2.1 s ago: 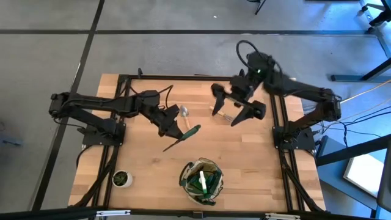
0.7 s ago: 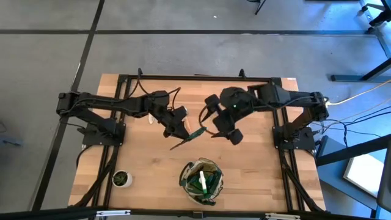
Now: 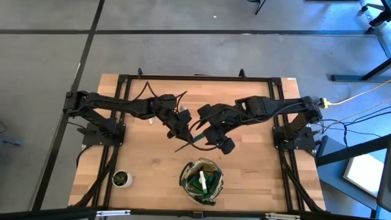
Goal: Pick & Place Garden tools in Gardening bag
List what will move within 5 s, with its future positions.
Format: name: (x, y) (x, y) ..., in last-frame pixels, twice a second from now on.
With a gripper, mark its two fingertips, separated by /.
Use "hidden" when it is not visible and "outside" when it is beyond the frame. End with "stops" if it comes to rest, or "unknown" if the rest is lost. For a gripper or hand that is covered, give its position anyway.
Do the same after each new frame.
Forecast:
green-handled pruning shears: (195, 140) (195, 140) (195, 140) (196, 139) (197, 139) (198, 138) (197, 139) (198, 139) (197, 137) (202, 134) (208, 128)
robot's left gripper: (194, 142)/(194, 142) (194, 141)/(195, 141) (194, 141)/(195, 141) (195, 141)/(196, 141) (196, 140)/(196, 139) (198, 139)/(199, 139) (197, 140)/(198, 139) (197, 139)/(197, 139) (196, 140)/(197, 139) (191, 128)/(193, 128) (184, 130)/(185, 130)
robot's right gripper: (205, 144)/(197, 130) (199, 146)/(192, 132) (199, 145)/(193, 134) (200, 142)/(194, 131) (201, 141)/(196, 131) (203, 140)/(198, 130) (201, 140)/(197, 130) (199, 139)/(198, 136) (200, 139)/(199, 136) (207, 135)/(206, 132) (213, 131)/(213, 128)

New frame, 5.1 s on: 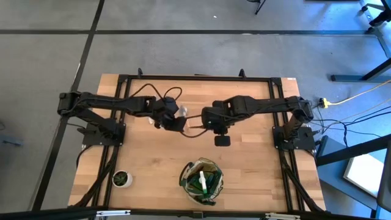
green-handled pruning shears: (210, 126) (214, 121) (221, 133) (223, 138) (221, 151) (222, 155) (223, 156) (224, 156) (226, 155) (222, 139) (217, 123)
green gardening bag: (202, 182) (202, 182) (202, 182) (202, 182) (203, 181) (201, 180) (195, 174) (191, 164) stops
green and white spray bottle: (203, 182) (203, 182) (203, 182) (203, 182) (203, 182) (200, 179) (193, 173) (189, 164) stops
robot's left gripper: (182, 132)/(183, 132) (184, 149)/(184, 149) (188, 175)/(188, 176) (192, 181)/(192, 181) (183, 175)/(183, 175) (184, 165)/(184, 165) (186, 150)/(186, 150) (187, 141)/(187, 141) (187, 134)/(187, 134) (186, 135)/(186, 135) (193, 142)/(193, 142)
robot's right gripper: (214, 129)/(214, 126) (221, 126)/(221, 123) (226, 136)/(226, 133) (230, 144)/(231, 142) (225, 158)/(226, 156) (227, 162)/(228, 159) (228, 164)/(229, 161) (229, 165)/(230, 162) (232, 162)/(233, 159) (220, 154)/(221, 151) (216, 140)/(216, 139)

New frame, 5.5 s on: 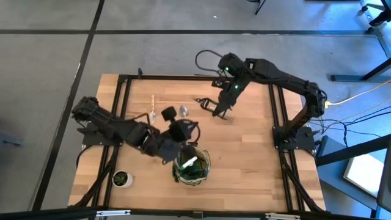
green-handled pruning shears: (213, 107) (209, 82) (206, 76) (204, 76) (203, 76) (203, 77) (203, 80) (204, 82) (204, 84) (205, 87) (210, 94)
robot's left gripper: (198, 122)/(198, 122) (197, 95)/(198, 96) (199, 82)/(200, 87) (203, 82)/(203, 87) (201, 83)/(201, 87) (197, 82)/(197, 86) (199, 75)/(199, 80) (199, 71)/(199, 75) (200, 75)/(200, 76) (197, 82)/(198, 83) (209, 94)/(210, 95)
robot's right gripper: (213, 116)/(213, 116) (210, 92)/(210, 93) (207, 85)/(207, 87) (206, 85)/(205, 87) (205, 85)/(205, 87) (205, 85)/(205, 87) (204, 87)/(204, 88) (204, 89)/(204, 90) (205, 89)/(205, 91) (208, 80)/(202, 82) (219, 62)/(206, 61)

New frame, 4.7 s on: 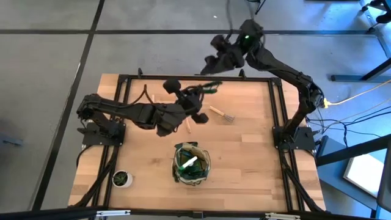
green-handled pruning shears: (205, 88) (214, 98) (222, 94) (227, 87) (228, 84) (229, 85) (229, 87) (229, 88) (240, 90) (243, 105) (230, 139)
robot's left gripper: (200, 84)/(201, 86) (215, 103)/(216, 104) (223, 99)/(223, 100) (234, 93)/(234, 93) (235, 91)/(235, 92) (235, 91)/(235, 92) (235, 91)/(235, 92) (234, 94)/(235, 95) (225, 97)/(226, 98) (189, 84)/(192, 86) (188, 99)/(190, 102)
robot's right gripper: (210, 74)/(201, 75) (229, 62)/(214, 60) (258, 71)/(242, 65) (243, 80)/(236, 72) (241, 83)/(236, 73) (230, 86)/(227, 75) (224, 84)/(221, 74) (217, 83)/(216, 80) (232, 77)/(232, 75) (237, 96)/(238, 94) (220, 132)/(222, 130)

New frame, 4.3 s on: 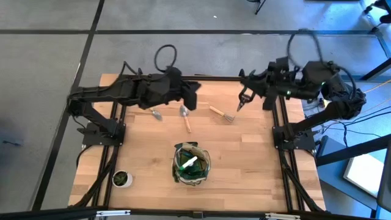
green-handled pruning shears: (248, 92) (235, 125) (223, 148) (214, 153) (204, 159) (201, 162) (202, 163) stops
robot's left gripper: (199, 84)/(201, 86) (188, 94)/(190, 96) (188, 104)/(190, 107) (188, 107)/(190, 110) (186, 111)/(188, 114) (184, 113)/(186, 116) (183, 113)/(185, 116) stops
robot's right gripper: (240, 83)/(241, 80) (228, 119)/(230, 117) (216, 139)/(219, 138) (210, 139)/(213, 138) (205, 140)/(207, 139) (201, 139)/(204, 138) (201, 143)/(204, 142) (204, 145)/(206, 144) (204, 146)/(206, 145) (203, 148)/(205, 147) (201, 151)/(208, 147)

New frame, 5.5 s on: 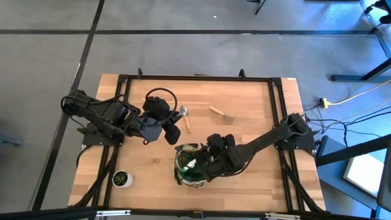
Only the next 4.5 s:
robot's left gripper: (179, 113)/(182, 116) (179, 113)/(181, 116) (179, 113)/(181, 116) (178, 113)/(180, 116) (173, 113)/(175, 115) (173, 116)/(175, 118) (174, 115)/(176, 117) (178, 117)/(181, 120) (182, 113)/(184, 115) (195, 118)/(198, 120)
robot's right gripper: (201, 143)/(211, 138) (205, 140)/(213, 135) (207, 145)/(212, 142) (206, 146)/(209, 144) (204, 152)/(207, 148) (207, 191)/(206, 185) (205, 183)/(205, 178) (207, 182)/(207, 177) (213, 175)/(213, 171) (228, 160)/(227, 157)

